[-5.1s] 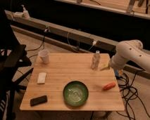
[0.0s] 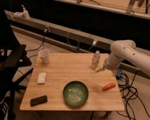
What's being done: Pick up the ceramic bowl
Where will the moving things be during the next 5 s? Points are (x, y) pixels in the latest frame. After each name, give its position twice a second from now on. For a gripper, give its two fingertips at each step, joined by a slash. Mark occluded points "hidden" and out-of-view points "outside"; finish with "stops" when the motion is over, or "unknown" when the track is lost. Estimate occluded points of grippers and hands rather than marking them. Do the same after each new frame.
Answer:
robot's right gripper: (112, 77)/(96, 73) (97, 78)/(84, 74) (94, 78)/(85, 76) (95, 79)/(87, 78) (95, 82)/(87, 81) (94, 81)/(86, 80) (95, 82)/(86, 80) (93, 84)/(85, 83) (93, 84)/(85, 84) (93, 83)/(84, 83) (91, 85)/(83, 84)

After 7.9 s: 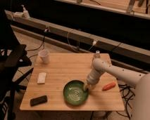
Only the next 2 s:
green ceramic bowl: (76, 93) (77, 93) (77, 93) (72, 90) (69, 88)
robot's right gripper: (91, 92)/(83, 91) (89, 92)/(83, 92) (86, 92)/(85, 92) (82, 90)/(82, 90) (82, 85)/(80, 85)

